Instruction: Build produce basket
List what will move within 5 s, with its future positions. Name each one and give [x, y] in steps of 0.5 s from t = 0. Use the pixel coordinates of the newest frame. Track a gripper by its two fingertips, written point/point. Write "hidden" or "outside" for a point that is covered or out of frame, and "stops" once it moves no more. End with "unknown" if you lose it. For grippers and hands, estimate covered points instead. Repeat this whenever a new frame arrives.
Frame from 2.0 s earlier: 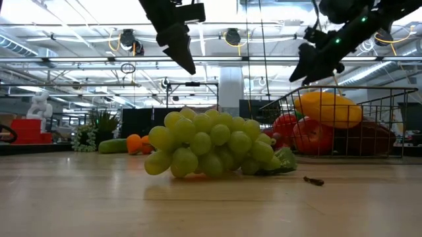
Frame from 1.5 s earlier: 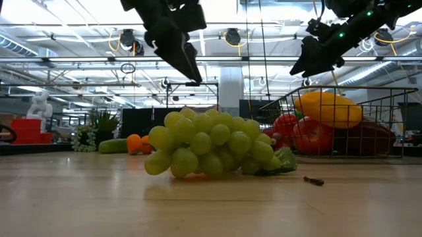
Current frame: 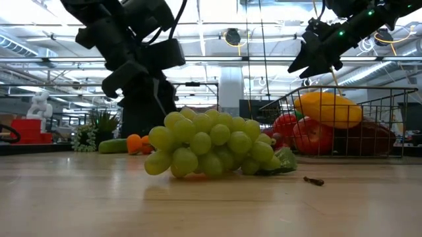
robot's left gripper: [184, 127]/[173, 130] [182, 133]/[177, 135] [182, 138]/[179, 139] [191, 147]/[190, 146] [193, 143]/[193, 142] [194, 143]/[193, 143] [195, 141]/[194, 141] [203, 117]/[202, 115] [195, 69]/[191, 70] [194, 61]/[188, 73] [195, 57]/[187, 78]

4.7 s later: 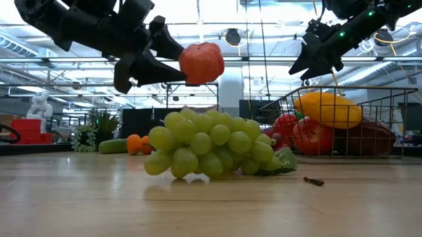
small orange pumpkin: [201, 63] [201, 65] [201, 64] [202, 63] [201, 63] [200, 65] [202, 57] [206, 47] [206, 53] [203, 59] [202, 58]
robot's left gripper: [194, 58]/[188, 76] [195, 57]/[187, 78] [194, 59]/[188, 76] [193, 63]/[189, 73] [190, 71]/[193, 62] [188, 77]/[195, 56] [189, 73]/[197, 50] [197, 59]/[198, 34] [196, 70]/[194, 46] [194, 75]/[191, 51] [192, 77]/[189, 53]
robot's right gripper: [290, 73]/[301, 79] [289, 73]/[301, 79] [289, 73]/[301, 79] [289, 72]/[301, 78] [289, 72]/[300, 77] [285, 64]/[295, 69] [281, 58]/[288, 63] [269, 44]/[262, 44] [239, 32]/[234, 22] [221, 56]/[216, 43] [215, 61]/[210, 45]

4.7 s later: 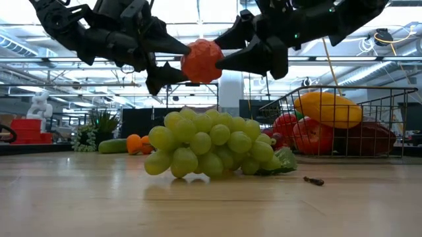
small orange pumpkin: [202, 61] [202, 56] [202, 50] [202, 45] [219, 44] [275, 51] [306, 71] [318, 85] [322, 94] hidden hidden
robot's left gripper: [193, 76]/[190, 51] [192, 77]/[189, 53] [195, 69]/[191, 43] [196, 53]/[187, 23] [175, 33]/[171, 8] [165, 47]/[166, 28] [163, 51]/[165, 33] [166, 53]/[168, 37] stops
robot's right gripper: [216, 62]/[211, 46] [215, 61]/[210, 46] [212, 55]/[208, 41] [210, 48]/[208, 36] [219, 41]/[218, 35] [278, 49]/[279, 37] [307, 72]/[308, 62] [318, 86]/[318, 75] [322, 95]/[321, 84] [324, 98]/[325, 87] [315, 91]/[319, 78]

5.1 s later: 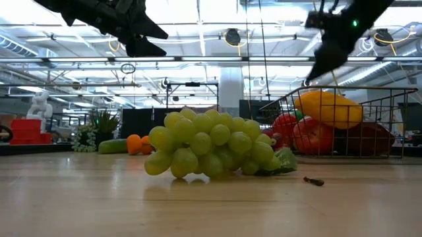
pair of tangerines on a stem: [141, 144] [141, 144] [141, 144] [141, 144] [141, 144] [140, 144] [136, 144] [143, 138] [177, 74] [204, 36] [213, 36]
robot's left gripper: [166, 53]/[168, 37] [159, 72]/[165, 62] [171, 107]/[176, 108] [169, 116]/[153, 129] [171, 144]/[146, 156] [163, 147]/[148, 154] [157, 151]/[152, 153] [164, 143]/[163, 143] [194, 67]/[194, 67] [215, 22]/[215, 22] [227, 17]/[227, 17]
robot's right gripper: [308, 82]/[314, 71] [276, 44]/[288, 39] [271, 36]/[282, 29] [273, 39]/[283, 32] [273, 40]/[283, 32] [273, 39]/[283, 32] [273, 39]/[283, 32] [273, 39]/[283, 32] [272, 38]/[283, 32] [254, 19]/[261, 24] [221, 10]/[224, 21]

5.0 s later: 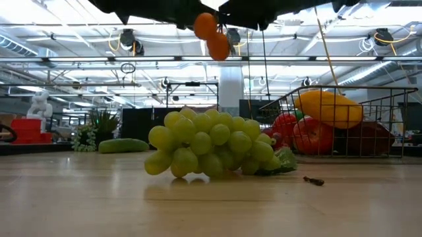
pair of tangerines on a stem: [213, 36] [217, 31] [221, 26] [229, 24] [256, 26] [265, 46] [267, 43] [268, 39] [265, 34] [258, 28] [258, 30]
robot's left gripper: [227, 17]/[227, 17] [228, 5]/[228, 5] outside [220, 3]/outside [210, 17]/[213, 6] [207, 28]/[210, 18] [204, 35]/[207, 26] [204, 37]/[206, 28] [204, 36]/[206, 28] [205, 33]/[207, 24] [206, 32]/[208, 23]
robot's right gripper: [221, 10]/[224, 21] [220, 13]/[220, 21] [220, 17]/[220, 19] [230, 23]/[230, 23] [254, 24]/[254, 25] [263, 42]/[263, 42] [266, 39]/[266, 38] [268, 31]/[267, 31] [267, 29]/[267, 29] [261, 26]/[262, 26] [261, 28]/[262, 29]

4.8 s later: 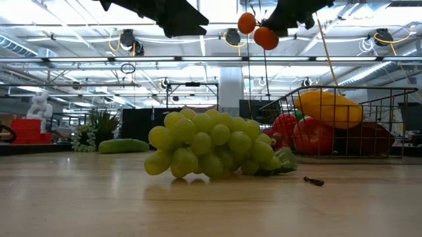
pair of tangerines on a stem: [258, 30] [256, 29] [284, 69] [286, 88] [283, 103] [280, 108] stops
robot's left gripper: [206, 32]/[208, 23] [206, 32]/[208, 23] [206, 32]/[208, 23] [206, 32]/[208, 23] [206, 32]/[208, 23] [205, 34]/[207, 26] [197, 67]/[200, 68] [178, 104]/[182, 107] [130, 123]/[143, 126] [121, 134]/[134, 138] [117, 148]/[128, 153]
robot's right gripper: [262, 29]/[262, 30] [259, 28]/[260, 28] [285, 64]/[285, 64] [292, 89]/[293, 88] [288, 90]/[294, 88] [283, 79]/[291, 76] [285, 48]/[292, 47] [287, 58]/[292, 53] [284, 52]/[291, 49] stops

